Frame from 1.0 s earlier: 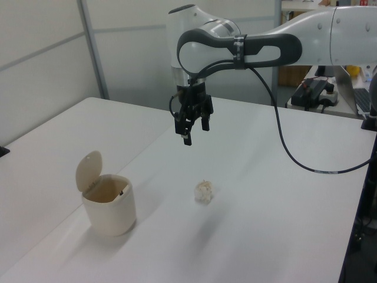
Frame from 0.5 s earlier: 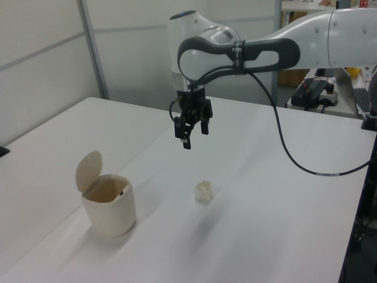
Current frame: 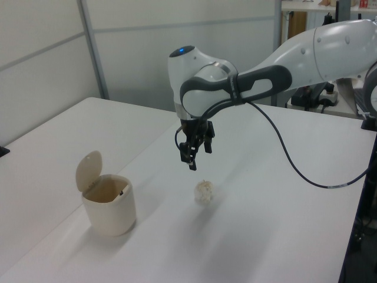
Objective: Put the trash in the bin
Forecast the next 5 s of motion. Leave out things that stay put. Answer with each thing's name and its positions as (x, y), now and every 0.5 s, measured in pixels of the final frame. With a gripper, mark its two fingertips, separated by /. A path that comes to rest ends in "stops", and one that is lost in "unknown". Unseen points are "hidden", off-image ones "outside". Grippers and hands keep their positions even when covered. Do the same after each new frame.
crumpled white paper ball: (204, 192) (204, 192) (204, 192) (202, 191) (188, 165) (159, 157) (121, 178) (113, 194) hidden hidden hidden
gripper: (208, 153)/(194, 169) (211, 169)/(199, 186) (213, 184)/(203, 202) (208, 192)/(204, 199) (190, 170)/(190, 171) (166, 156)/(165, 157) (122, 177)/(121, 178) (125, 183)/(112, 189) (138, 175)/(113, 187) (176, 164)/(156, 181) (196, 152)/(178, 170)

